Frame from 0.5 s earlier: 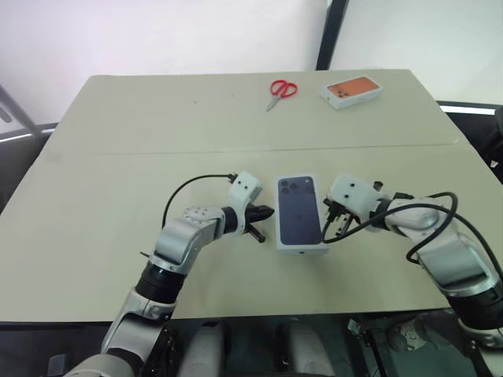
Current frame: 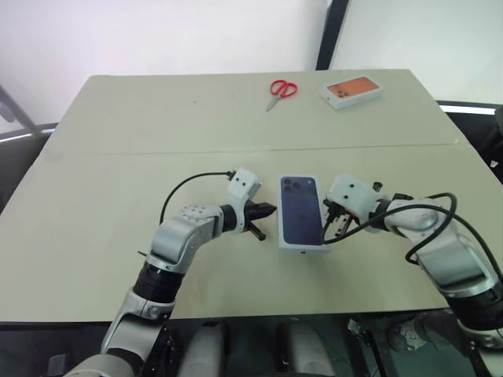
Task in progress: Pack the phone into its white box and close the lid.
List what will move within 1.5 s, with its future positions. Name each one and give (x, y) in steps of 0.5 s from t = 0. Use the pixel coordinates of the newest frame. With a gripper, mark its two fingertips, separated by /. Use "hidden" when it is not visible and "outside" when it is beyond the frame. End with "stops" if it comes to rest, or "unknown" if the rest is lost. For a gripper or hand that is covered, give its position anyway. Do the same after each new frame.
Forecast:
left gripper: (277, 207)/(276, 209) (282, 194)/(281, 196) (288, 178)/(288, 181) (290, 191)/(289, 193)
right gripper: (323, 202)/(325, 200) (321, 214)/(322, 211) (317, 229)/(319, 226) (314, 240)/(316, 237)

